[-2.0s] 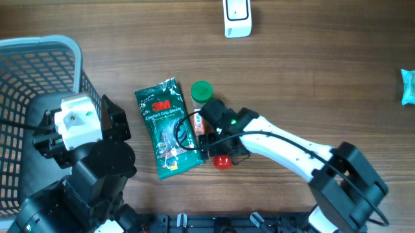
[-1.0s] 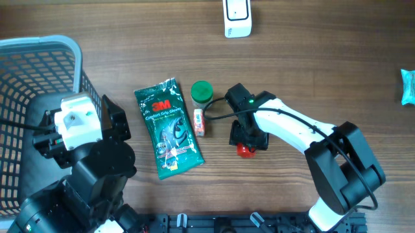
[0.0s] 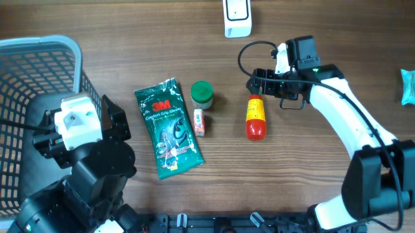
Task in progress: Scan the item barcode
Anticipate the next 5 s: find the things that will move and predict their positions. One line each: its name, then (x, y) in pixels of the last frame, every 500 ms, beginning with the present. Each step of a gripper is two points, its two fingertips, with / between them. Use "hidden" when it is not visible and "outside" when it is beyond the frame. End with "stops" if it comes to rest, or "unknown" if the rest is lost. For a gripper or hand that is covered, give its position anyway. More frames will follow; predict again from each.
red sauce bottle with green cap: (255, 115) (255, 115) (254, 97) (279, 97) (283, 97) (279, 94) (276, 93) (277, 92) (270, 89) stops
robot's right gripper: (247, 85)/(273, 89) (243, 93)/(263, 97) (249, 78)/(260, 78) (283, 71)/(294, 76) (285, 73)/(294, 88) (292, 45)/(328, 56) (260, 86)/(285, 74) (276, 85)/(286, 82) (263, 71)/(291, 86) (301, 58)/(341, 67) (261, 96)/(288, 97)

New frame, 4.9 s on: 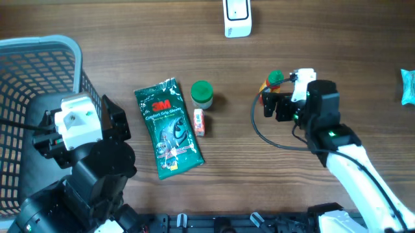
red sauce bottle with green cap: (270, 89) (270, 89) (270, 89) (261, 87) (269, 69) (260, 36) (250, 8) (278, 47) (310, 92) (349, 98) (388, 104)
robot's right gripper: (263, 94)/(292, 93) (311, 79)/(306, 104) (284, 81)/(275, 111) (260, 77)/(254, 98) (267, 78)/(265, 89) (262, 11)/(264, 23) outside/(247, 4) (299, 47)/(308, 60) (292, 85)/(305, 94) (392, 94)/(390, 110) outside

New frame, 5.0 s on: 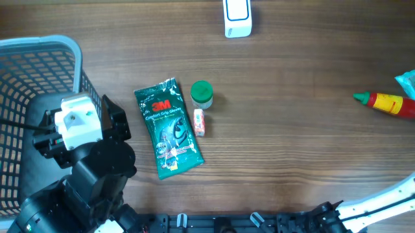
small jar with green lid: (202, 95) (202, 95) (202, 95) (202, 95) (202, 95) hidden hidden (256, 99) (256, 99) (250, 101) (247, 97)
robot's right gripper: outside outside (369, 54)/(383, 91) (216, 99)/(247, 108) (206, 87)/(236, 102) (185, 83)/(214, 79) (206, 97)/(227, 96) (229, 87)/(256, 106) (237, 90)/(262, 74) (248, 103)/(266, 101) (249, 88)/(252, 106)

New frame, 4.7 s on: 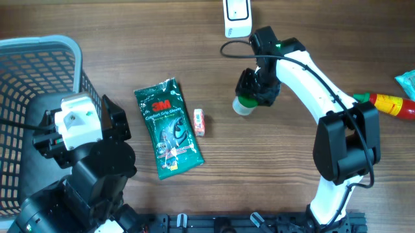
small jar with green lid: (246, 102) (248, 94) (250, 89) (250, 92) (244, 112) (235, 140) (238, 140) (238, 144) (237, 147) (237, 149) (243, 73)
robot's right gripper: (239, 95)/(256, 103) (253, 78)/(251, 103) (246, 61)/(278, 62) (235, 99)/(258, 90) (235, 106)/(255, 108) (224, 115)/(253, 124) (228, 125)/(264, 129) (224, 131)/(251, 147) (225, 145)/(243, 154) (222, 152)/(240, 162) (225, 64)/(243, 67)

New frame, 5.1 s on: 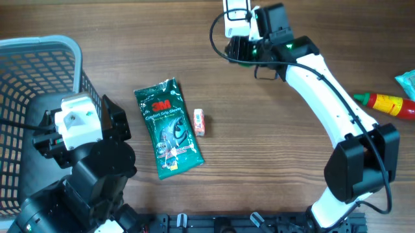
small jar with green lid: (244, 54) hidden hidden hidden (391, 85) stops
small pink and white pack: (199, 122) (199, 122) (199, 122) (199, 122) (199, 122) (199, 122) (199, 122) (199, 122) (199, 122) (199, 122) (206, 113)
robot's right gripper: (228, 47)/(247, 48) (225, 1)/outside outside (380, 65)/(399, 78) (294, 52)/(316, 69) (243, 90)/(276, 98) (183, 135)/(210, 129) (194, 126)/(205, 124) (184, 131)/(210, 130) (198, 129)/(199, 129) (218, 152)/(219, 151)

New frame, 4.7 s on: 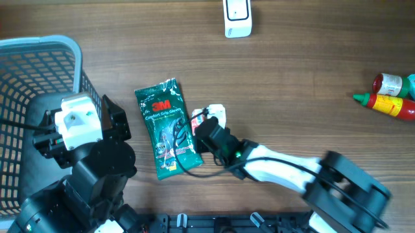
small pink and white pack: (199, 122) (211, 107) (228, 77) (229, 23) (220, 12) (255, 6) (310, 12) (407, 64) hidden (407, 64) (407, 64)
green 3M gloves packet: (169, 128) (169, 128) (169, 128) (169, 128) (169, 128) (169, 128) (169, 128) (169, 128) (169, 128) (169, 128) (190, 119)
robot's right gripper: (198, 130)/(199, 130) (238, 163)/(239, 161) (229, 80)/(230, 81) (233, 32)/(232, 33) (216, 13)/(216, 14) (233, 17)/(232, 18) (341, 7)/(340, 8) outside/(410, 52) outside (196, 93)/(228, 89) (175, 129)/(180, 129)

